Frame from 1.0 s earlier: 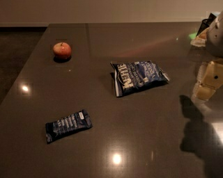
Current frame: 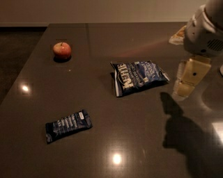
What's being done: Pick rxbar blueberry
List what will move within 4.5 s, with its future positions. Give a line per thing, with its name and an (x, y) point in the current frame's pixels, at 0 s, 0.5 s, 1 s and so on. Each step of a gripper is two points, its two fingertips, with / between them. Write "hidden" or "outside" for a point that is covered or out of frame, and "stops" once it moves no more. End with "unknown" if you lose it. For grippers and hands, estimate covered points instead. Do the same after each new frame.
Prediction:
dark blue RXBAR snack bar: (69, 126) (69, 126) (69, 126) (69, 126) (69, 126) (69, 126) (69, 126) (70, 124) (73, 119) (74, 110)
robot gripper: (170, 41)/(177, 99) (132, 52)/(144, 105) (108, 66)/(121, 116) (90, 80)/(103, 130) (72, 94)/(85, 144) (72, 103)/(82, 140) (71, 111)/(79, 136) (72, 115)/(77, 131) (75, 110)/(80, 124) (77, 101)/(82, 115)

